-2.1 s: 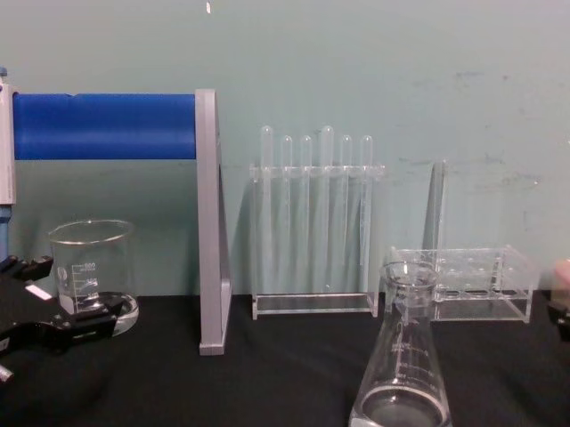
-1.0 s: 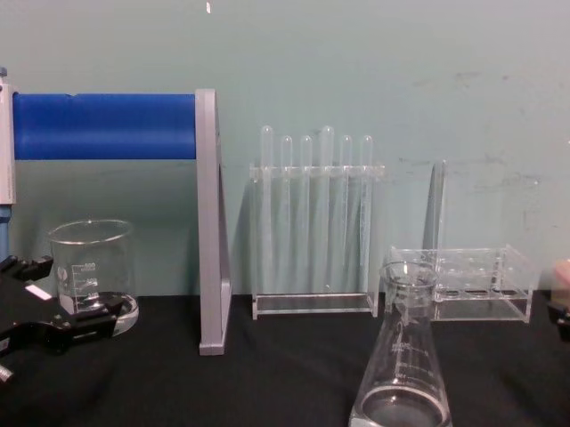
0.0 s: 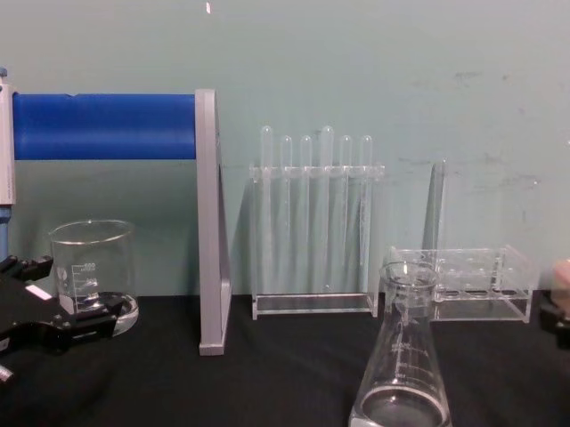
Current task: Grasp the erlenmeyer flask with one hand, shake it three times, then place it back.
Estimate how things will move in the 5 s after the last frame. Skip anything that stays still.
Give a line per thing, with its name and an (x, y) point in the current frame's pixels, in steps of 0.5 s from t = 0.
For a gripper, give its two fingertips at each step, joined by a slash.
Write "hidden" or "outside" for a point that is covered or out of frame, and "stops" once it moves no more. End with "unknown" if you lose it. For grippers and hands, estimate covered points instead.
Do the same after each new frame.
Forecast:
glass erlenmeyer flask: (403, 366) (403, 366) (403, 366) (403, 366) (403, 366) (403, 366) (403, 366) (403, 366) (406, 362) (412, 329) (416, 305)
robot's right gripper: (546, 311)/outside (503, 338)/(564, 298) (443, 344)/(504, 305) (397, 338)/(459, 301) (372, 316)/(434, 285) (358, 309)/(420, 281) (357, 306)/(419, 278) (365, 301)/(409, 282) (374, 297)/(402, 285) (383, 250)/(412, 240) (393, 227)/(422, 217)

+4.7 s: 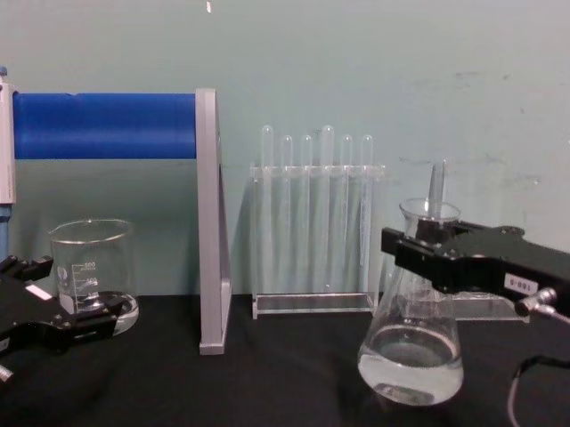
glass erlenmeyer flask: (416, 310) (417, 302) (375, 320) (333, 348) (377, 319) (421, 290) (432, 283) (434, 282) (403, 296) (353, 332) (335, 352)
robot's right gripper: (389, 234)/(418, 224) (389, 226)/(419, 216) (346, 237)/(376, 227) (299, 260)/(330, 247) (309, 255)/(340, 242) (389, 214)/(419, 204) (444, 201)/(474, 194) (448, 202)/(477, 195) (379, 215)/(408, 206) (319, 247)/(349, 234) (292, 268)/(323, 251)

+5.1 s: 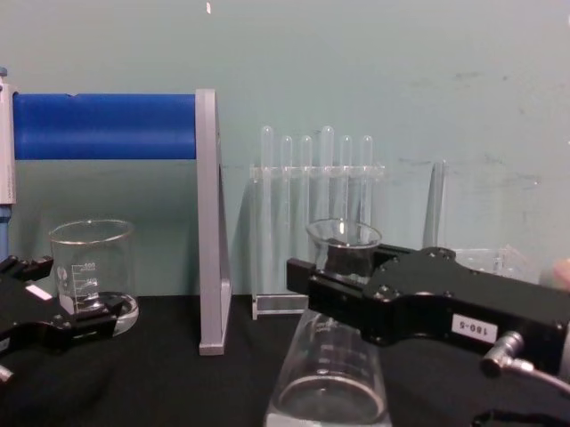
glass erlenmeyer flask: (333, 355) (386, 324) (439, 294) (492, 263) (452, 280) (390, 317) (374, 327) (370, 331) (395, 311) (453, 282) (490, 274)
robot's right gripper: (295, 265)/(327, 249) (364, 228)/(393, 217) (433, 203)/(463, 195) (471, 194)/(501, 188) (436, 205)/(465, 198) (359, 235)/(388, 225) (315, 261)/(346, 247) (300, 269)/(331, 253) (367, 230)/(396, 220) (428, 209)/(457, 201) (466, 205)/(495, 198)

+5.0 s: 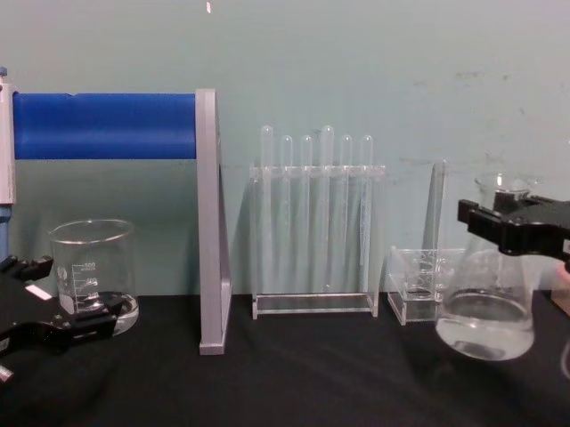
glass erlenmeyer flask: (490, 274) (499, 273) (451, 291) (438, 305) (426, 320) (414, 334) (414, 340) (414, 345) (414, 350) stops
robot's right gripper: (466, 205)/(495, 198) (477, 205)/(507, 198) (426, 218)/(455, 210) (399, 229)/(429, 220) (395, 242)/(424, 233) (386, 263)/(414, 253) (385, 274)/(414, 264) (384, 282)/(412, 272) (384, 282)/(413, 272) (373, 286)/(422, 268) (367, 289)/(430, 266)

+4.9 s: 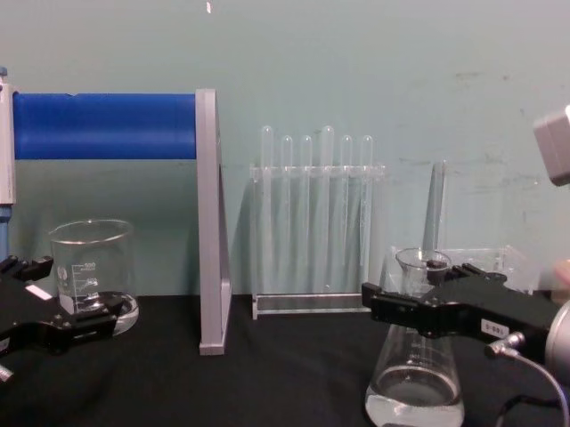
robot's right gripper: (367, 289)/(430, 266) (380, 298)/(442, 274) (432, 331)/(494, 301) (492, 303)/(556, 279) (493, 266)/(562, 244) (486, 273)/(554, 248) stops

